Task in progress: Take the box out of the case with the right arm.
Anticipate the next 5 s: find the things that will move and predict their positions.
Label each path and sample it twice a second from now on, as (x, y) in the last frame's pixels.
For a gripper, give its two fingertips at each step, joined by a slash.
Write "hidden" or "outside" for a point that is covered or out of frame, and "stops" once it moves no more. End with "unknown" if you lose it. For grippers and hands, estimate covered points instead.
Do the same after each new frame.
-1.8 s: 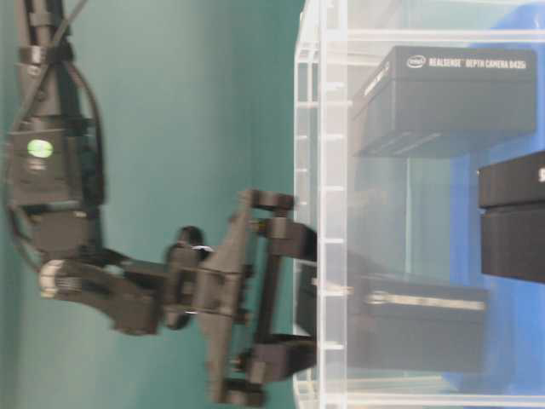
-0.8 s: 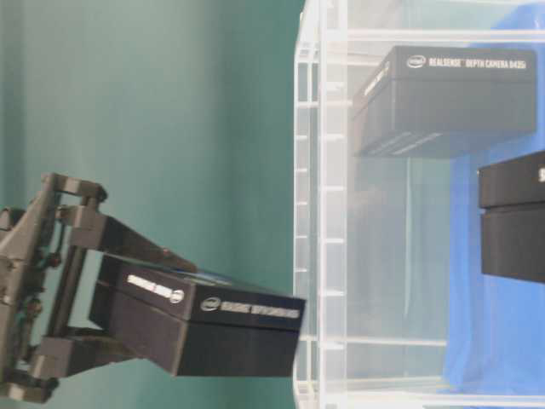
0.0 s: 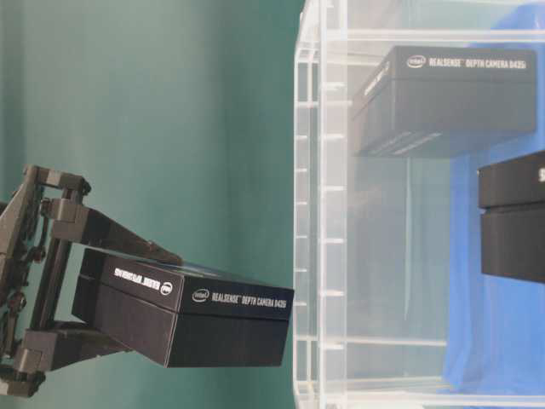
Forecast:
black RealSense camera box: (185, 310) (185, 309) (185, 308) (180, 317) (168, 344) (158, 366) (234, 382) (369, 395) (474, 403) (498, 400) (510, 397)
robot's right gripper: (151, 335)/(168, 260) (151, 335)/(168, 260) (151, 334)/(168, 259) (150, 333)/(167, 258) (132, 360)/(151, 266) (81, 403)/(112, 272) (90, 407)/(120, 272) outside/(302, 324) outside/(519, 368) outside outside

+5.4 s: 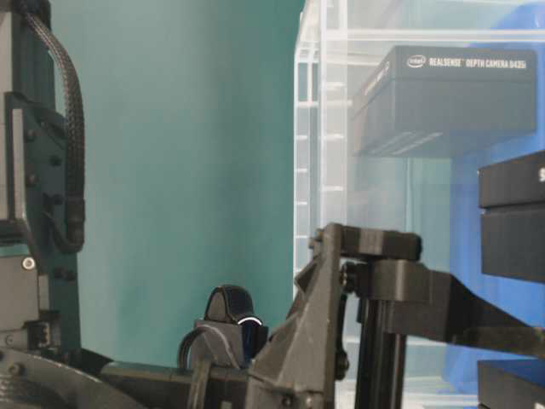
robot's right gripper: outside outside/(516, 332) outside/(317, 299) outside/(267, 266) (201, 258)/(209, 112) outside outside outside outside outside outside

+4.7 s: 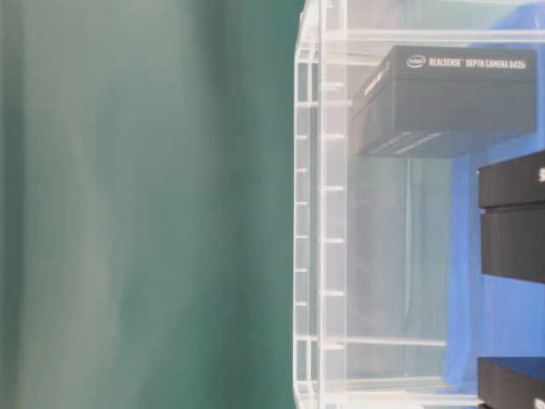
robot's right gripper: outside outside (243, 22)/outside (244, 147)/(257, 59) (247, 160)/(259, 72) (250, 159)/(262, 70) (250, 159)/(262, 70) (258, 161)/(269, 71) (276, 164)/(284, 74) (296, 170)/(303, 76) (316, 166)/(323, 72)

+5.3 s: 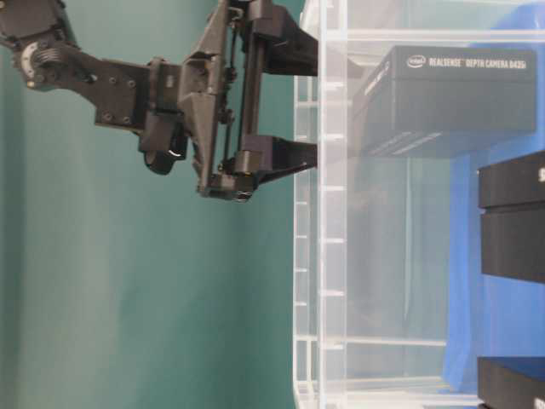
black RealSense camera box: (443, 102) (443, 103) (444, 103) (445, 101) (439, 104) (375, 115) (310, 109) (249, 98) (200, 89) stops
robot's right gripper: (343, 160)/(351, 69) (381, 175)/(389, 84) (385, 175)/(393, 85) (388, 156)/(394, 86) (384, 157)/(389, 87) (319, 160)/(320, 90) (218, 148)/(217, 76) (151, 140)/(150, 67) (144, 139)/(143, 66) stops

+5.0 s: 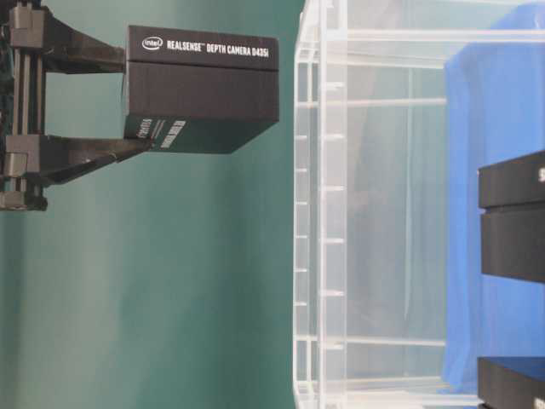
black RealSense camera box: (200, 89) (200, 88) (193, 80) (166, 45) (222, 28) (301, 14) (431, 10) (513, 14) (524, 18) stops
robot's right gripper: (144, 139)/(143, 66) (143, 139)/(143, 66) (138, 140)/(138, 64) (103, 114)/(103, 14) (57, 53)/outside (138, 39)/outside (356, 52)/outside (528, 26)/outside (543, 35)/outside (529, 45)/outside (403, 61)/outside

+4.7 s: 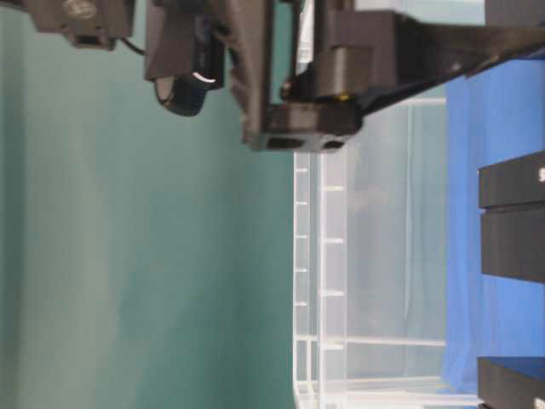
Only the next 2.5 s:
robot's right gripper: (515, 55)/outside (300, 66)/outside (252, 55)/outside outside outside outside

